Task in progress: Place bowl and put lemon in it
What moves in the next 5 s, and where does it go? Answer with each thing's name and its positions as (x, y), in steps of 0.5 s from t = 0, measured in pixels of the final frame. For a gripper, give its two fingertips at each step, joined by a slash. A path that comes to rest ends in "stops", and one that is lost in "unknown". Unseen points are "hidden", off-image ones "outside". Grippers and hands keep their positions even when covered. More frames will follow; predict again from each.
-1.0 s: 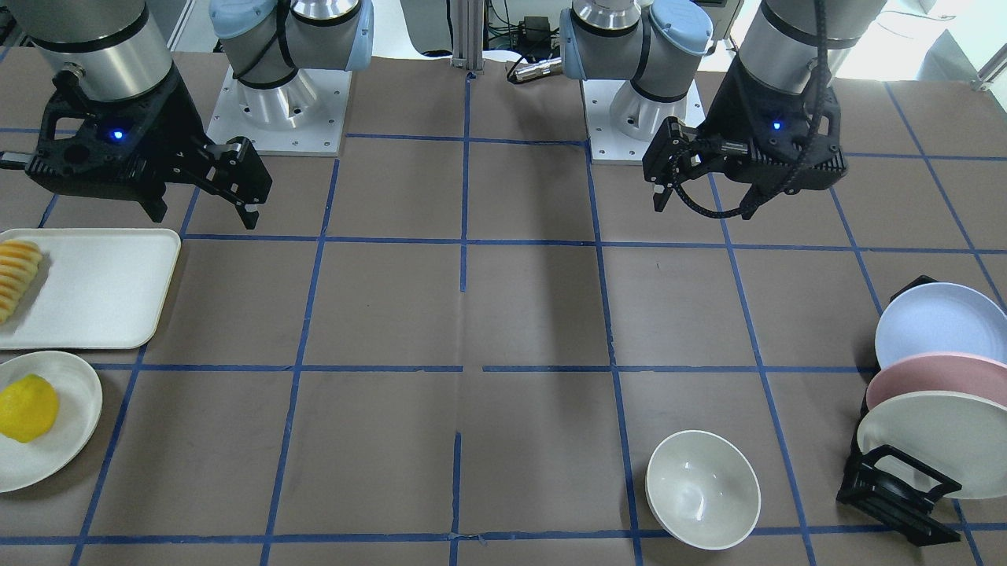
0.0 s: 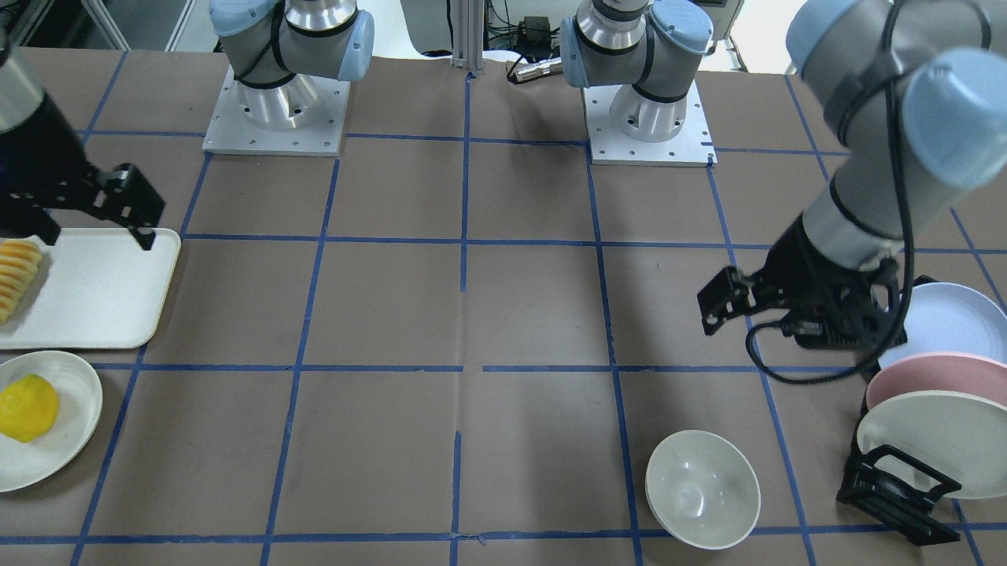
white bowl: (703, 489) (703, 489) (703, 489) (690, 478) (639, 438) (569, 399) (463, 363) stops
yellow lemon: (27, 407) (27, 407) (27, 407) (26, 407) (23, 405) (20, 404) hidden (22, 234) (159, 266) (310, 301) (434, 333)
robot's left gripper: (779, 329)/(708, 328) (794, 453)/(730, 452) (775, 486)/(722, 485) (744, 488)/(739, 488) (731, 466)/(731, 466) (597, 396)/(597, 396) (510, 367)/(510, 367) (500, 366)/(499, 366) (572, 351)/(515, 349) (719, 265)/(643, 258) (737, 240)/(659, 235)
robot's right gripper: (141, 246)/(52, 241) outside outside (42, 414)/outside (54, 412)/outside (23, 394)/outside outside (30, 236)/outside (219, 273)/(168, 271) (376, 298)/(330, 294) (460, 340)/(417, 338)

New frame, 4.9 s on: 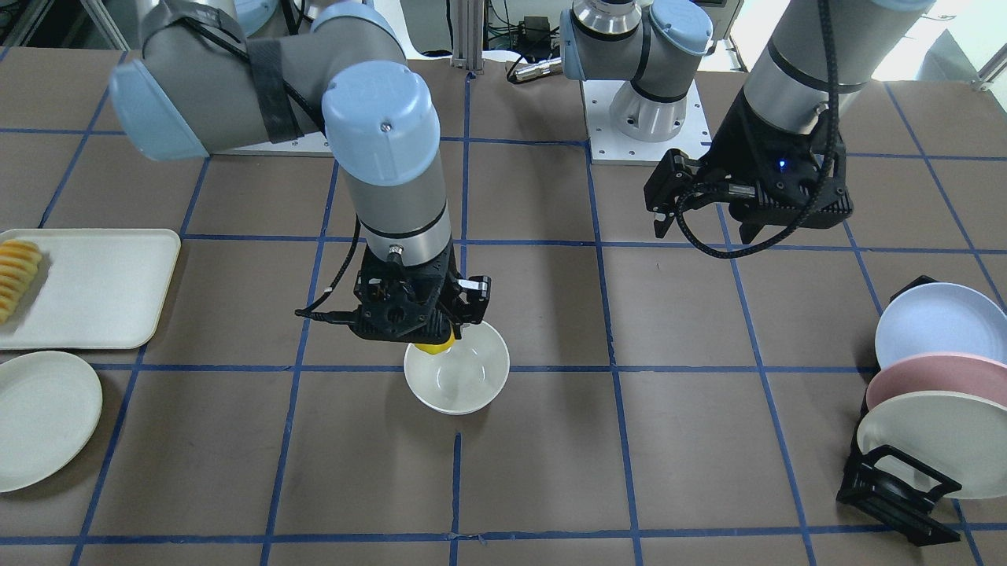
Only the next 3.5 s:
yellow lemon: (433, 330) (438, 344) (444, 358) (450, 373) stops
robot's right gripper: (454, 332)/(411, 329) (471, 377)/(432, 377) (468, 375)/(432, 374) (472, 370)/(419, 371) (425, 304)/(351, 306) (380, 199)/(299, 202) (329, 197)/(246, 198) (309, 192)/(225, 197)

